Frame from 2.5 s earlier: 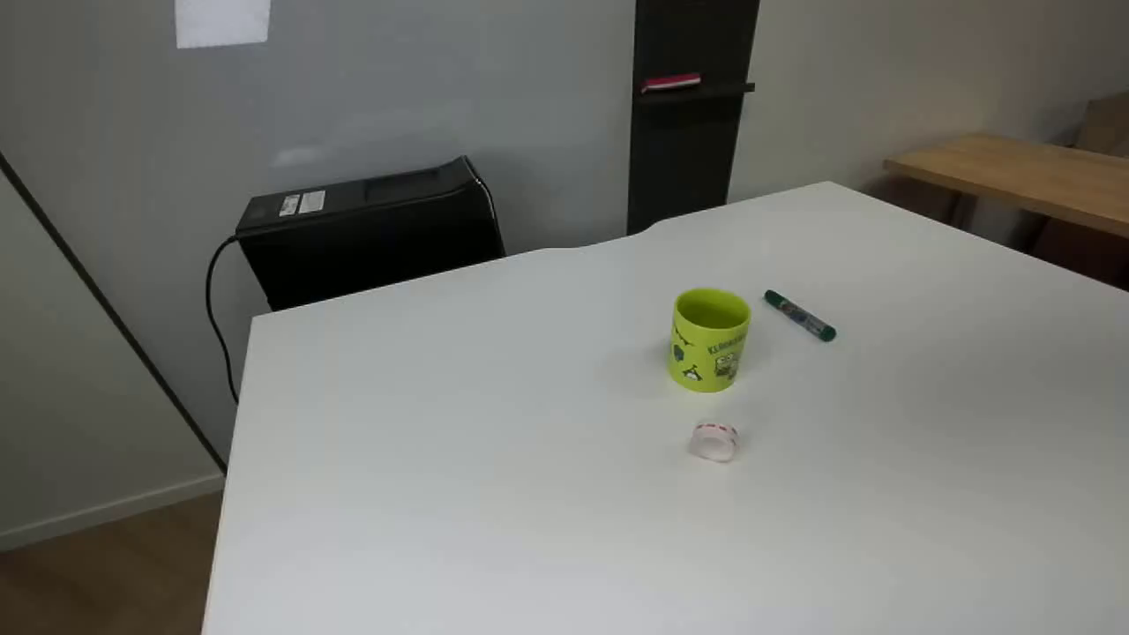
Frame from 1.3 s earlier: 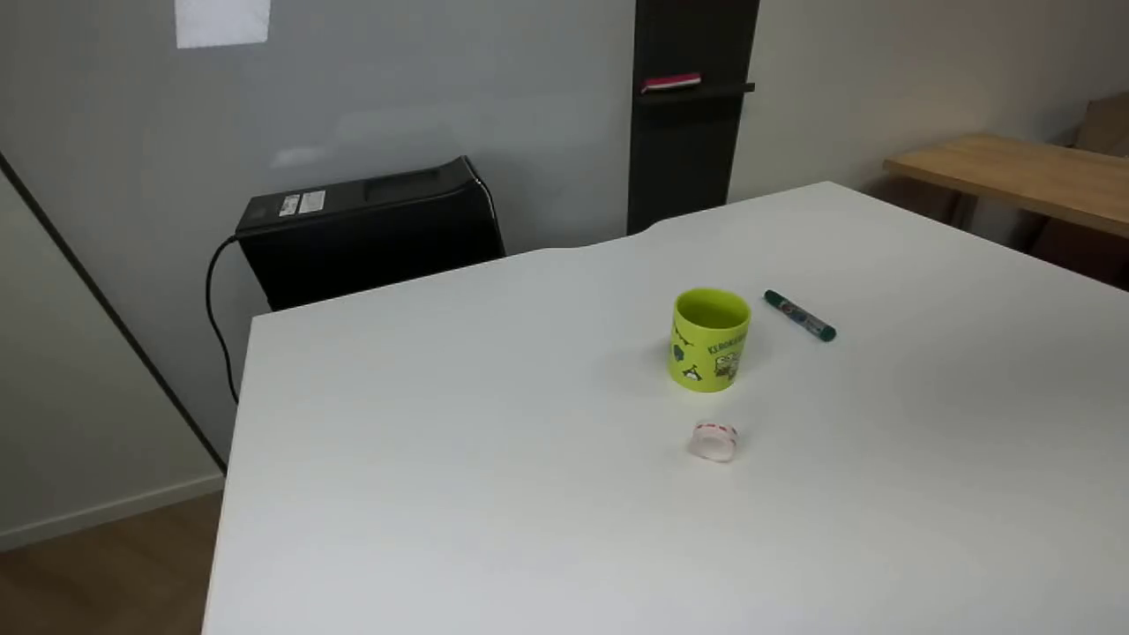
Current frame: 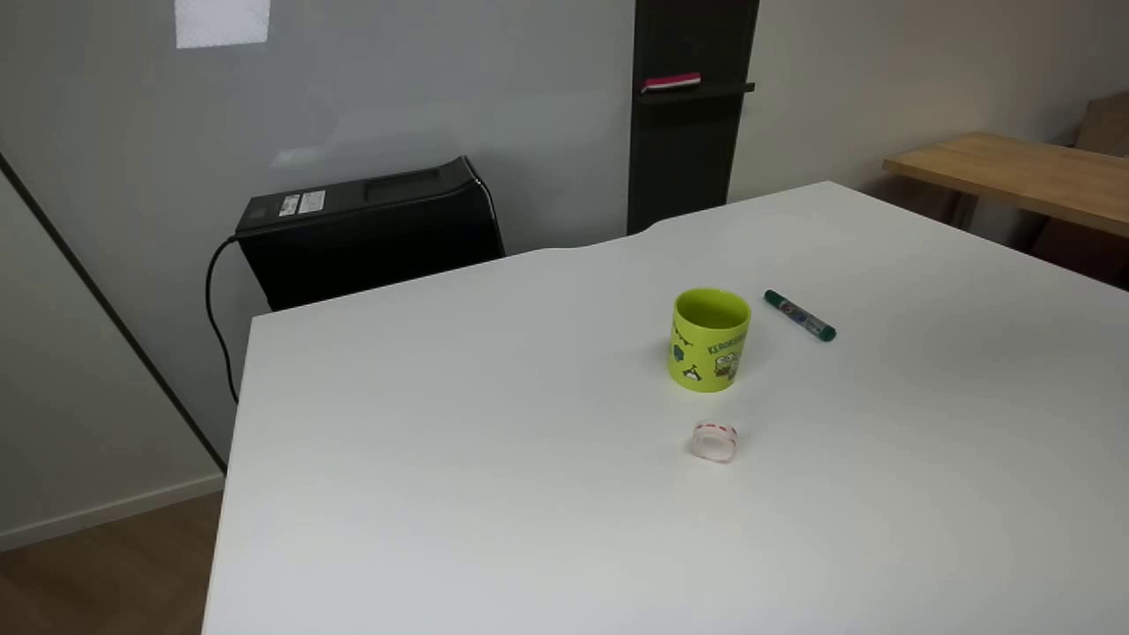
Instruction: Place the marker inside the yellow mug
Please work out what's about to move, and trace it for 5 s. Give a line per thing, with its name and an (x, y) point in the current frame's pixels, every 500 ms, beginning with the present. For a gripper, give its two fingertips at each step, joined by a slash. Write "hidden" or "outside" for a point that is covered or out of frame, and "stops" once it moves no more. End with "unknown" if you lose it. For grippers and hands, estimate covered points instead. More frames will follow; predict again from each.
gripper: outside outside outside outside outside/(1083, 191) (1075, 189)/(1020, 209) (970, 217)/(919, 237) (920, 229)/(872, 249) (894, 246)/(846, 267) (885, 270)/(838, 290) (883, 277)/(837, 298)

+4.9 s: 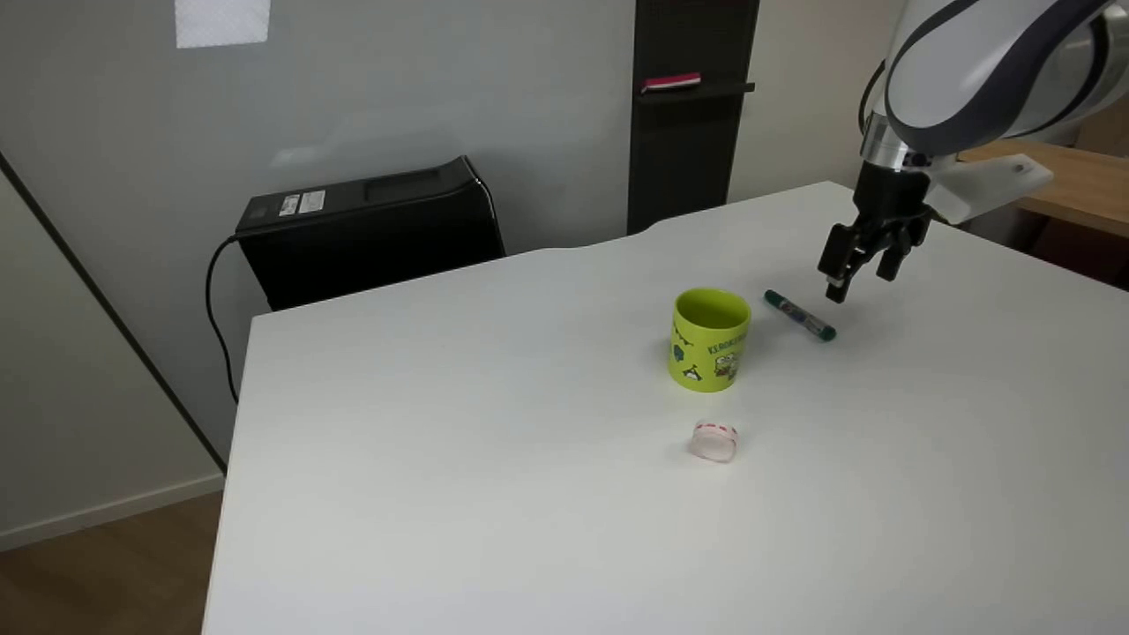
green marker: (799, 316) (799, 316) (799, 316) (799, 316) (799, 316) (799, 316) (799, 316) (801, 315) (812, 309) (819, 299) (820, 277)
gripper: (883, 277)/(837, 298) (884, 279)/(838, 300) (874, 274)/(828, 294) (859, 283)/(813, 301) (855, 294)/(809, 312) (869, 299)/(820, 315) (857, 304)/(807, 319) (844, 319)/(806, 330) (831, 321)/(822, 324) (832, 311)/(825, 312) (833, 286)/(825, 288)

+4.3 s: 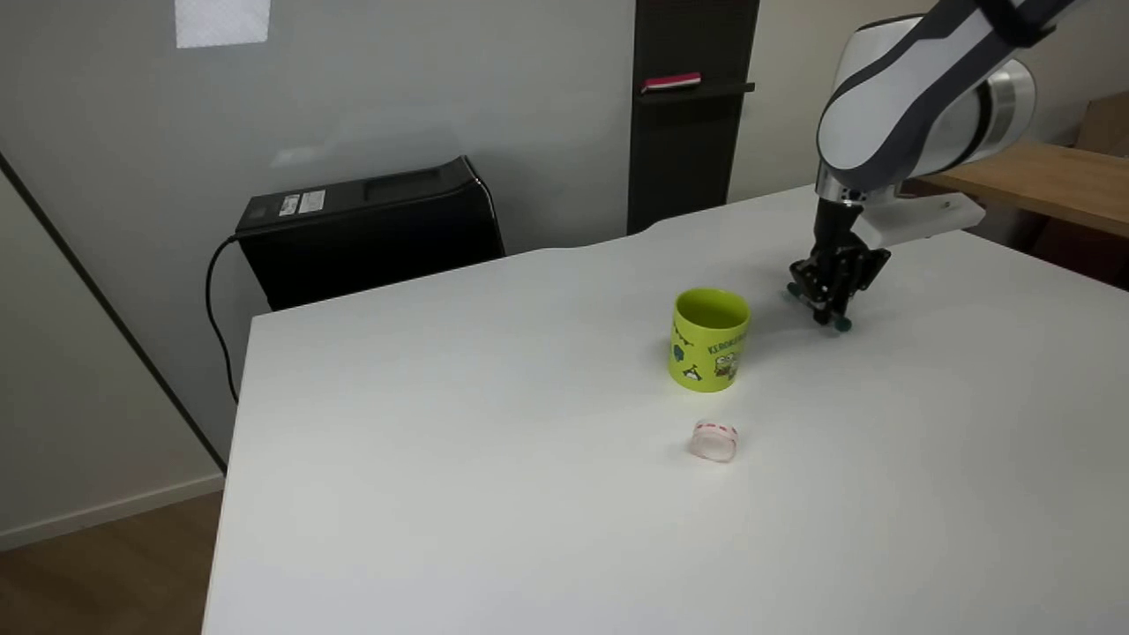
green marker: (819, 307) (820, 284) (817, 264) (813, 248) (794, 240) (755, 224) (755, 243) (765, 233) (752, 244) (745, 265) (755, 282)
gripper: (832, 318)/(825, 320) (834, 294)/(826, 296) (831, 268)/(823, 269) (826, 259)/(818, 261) (807, 252)/(799, 253) (766, 236)/(758, 237) (769, 255)/(759, 255) (779, 245)/(769, 245) (767, 254)/(756, 254) (761, 277)/(750, 275) (770, 293)/(758, 291)

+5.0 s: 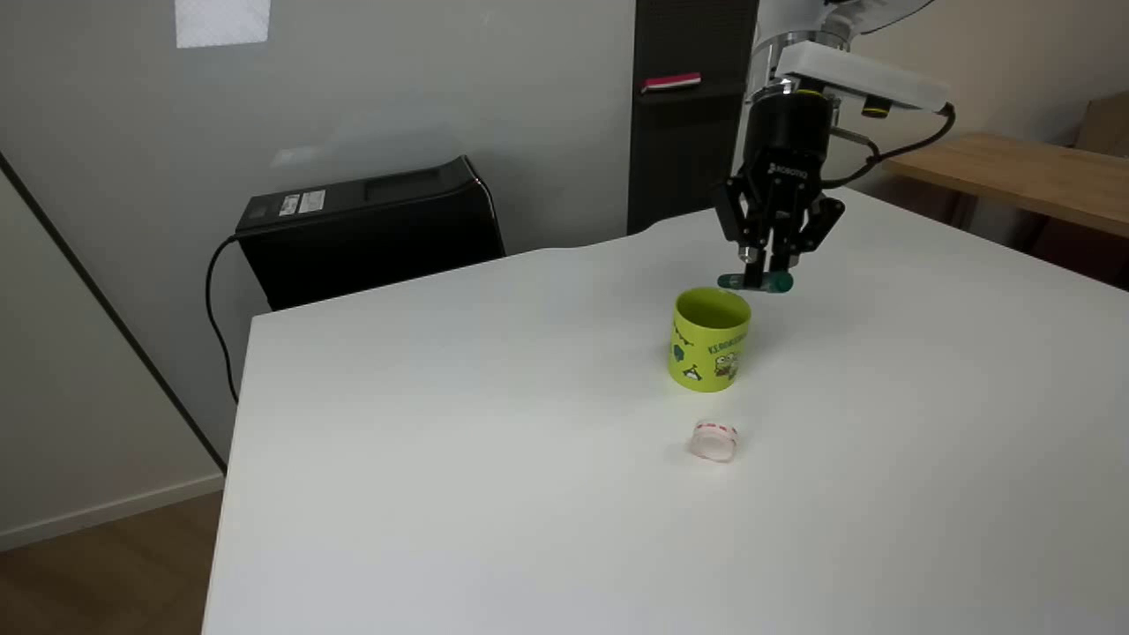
green marker: (755, 282) (765, 281) (764, 279) (762, 278) (759, 278) (757, 277) (755, 275) (722, 317) (709, 342) stops
gripper: (770, 293)/(758, 291) (781, 291)/(770, 289) (780, 289)/(769, 287) (775, 288)/(764, 286) (771, 288)/(760, 285) (772, 289)/(761, 286) (785, 291)/(756, 285) (809, 286)/(736, 270) (813, 284)/(735, 267) (781, 289)/(716, 286) (762, 291)/(708, 304)

